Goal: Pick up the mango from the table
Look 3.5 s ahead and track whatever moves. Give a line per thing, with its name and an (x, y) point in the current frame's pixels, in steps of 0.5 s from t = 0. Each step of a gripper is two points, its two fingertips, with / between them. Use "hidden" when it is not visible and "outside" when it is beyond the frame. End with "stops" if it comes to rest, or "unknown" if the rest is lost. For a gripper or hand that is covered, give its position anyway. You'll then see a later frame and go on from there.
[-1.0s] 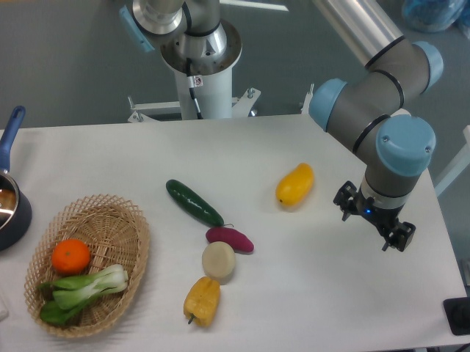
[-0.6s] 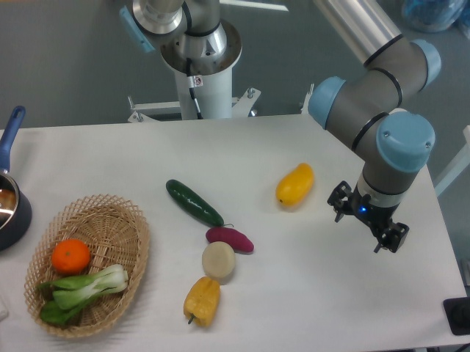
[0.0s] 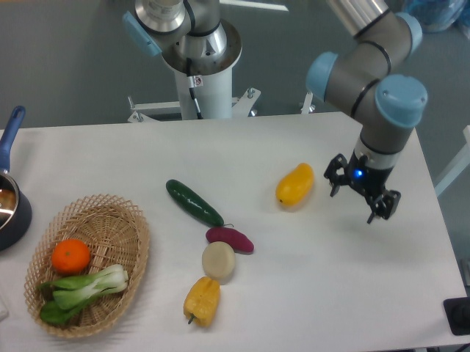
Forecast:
yellow mango: (295, 186) (295, 186) (295, 186) (295, 186) (295, 186) (297, 184) (321, 190) (335, 193)
gripper: (373, 225)/(338, 200) (333, 185)/(302, 163) (308, 180)/(279, 157) (314, 189)/(285, 167) (303, 198)/(277, 179) (301, 193)/(287, 183) (327, 197)/(313, 188) (348, 205)/(332, 197)

